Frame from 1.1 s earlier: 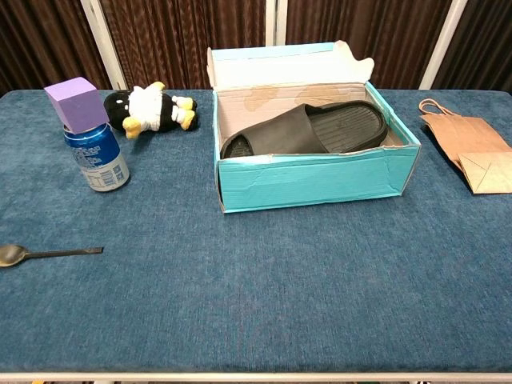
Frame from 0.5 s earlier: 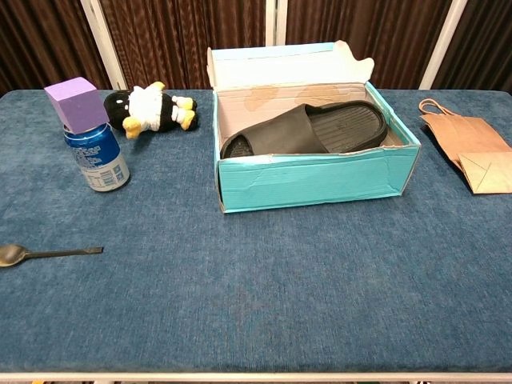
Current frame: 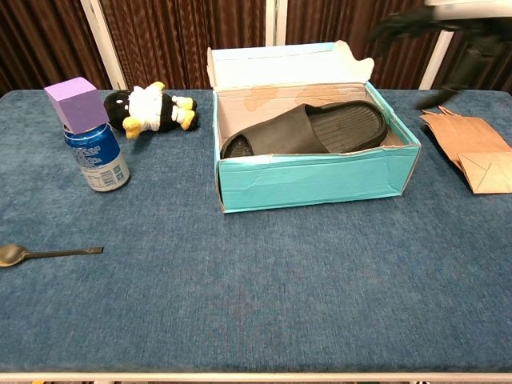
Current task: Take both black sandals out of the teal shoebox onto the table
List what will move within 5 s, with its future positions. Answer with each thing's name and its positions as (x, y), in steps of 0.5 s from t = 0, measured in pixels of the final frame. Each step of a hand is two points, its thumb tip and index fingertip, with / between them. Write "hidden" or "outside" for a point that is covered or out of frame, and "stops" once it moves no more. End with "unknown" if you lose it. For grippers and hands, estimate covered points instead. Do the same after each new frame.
black sandal: (304, 134) (303, 134) (297, 126) (298, 87) (307, 95) (296, 176) (256, 223) (277, 243) stops
white and black robot hand: (417, 106)/(369, 38) (327, 117)/(280, 83) (308, 106)/(264, 98) (321, 59)/(276, 58) (331, 59)/(278, 61) (309, 135)/(255, 122) (265, 201)/(218, 133) (326, 224)/(258, 129) (346, 135)/(286, 47) (322, 143)/(274, 87) (322, 150)/(276, 113)

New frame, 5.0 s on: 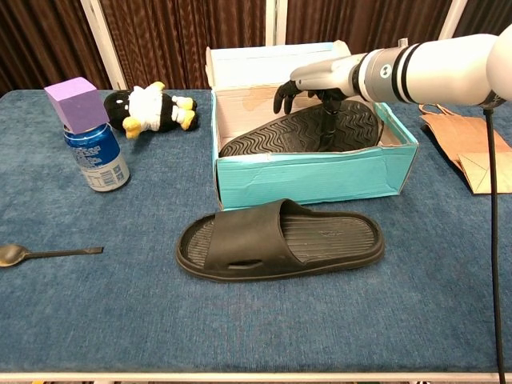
black sandal: (277, 243) (277, 243) (276, 244) (274, 246) (273, 246) (273, 246) (273, 246) (271, 248) stops
black sandal: (304, 138) (305, 139) (307, 139) (310, 125) (308, 93) (326, 69) (420, 63) (445, 124) (433, 151) (439, 169) (424, 218)
teal shoebox: (306, 133) (305, 134) (306, 135) (308, 131) (304, 121) (301, 137) stops
white and black robot hand: (322, 150)/(276, 113) (311, 155)/(274, 119) (303, 153)/(278, 122) (302, 126)/(284, 101) (306, 89)/(286, 67) (318, 69)/(307, 36) (421, 63)/(407, 29) (462, 136)/(440, 84) (455, 165)/(404, 98) (483, 160)/(382, 95) (490, 180)/(417, 102)

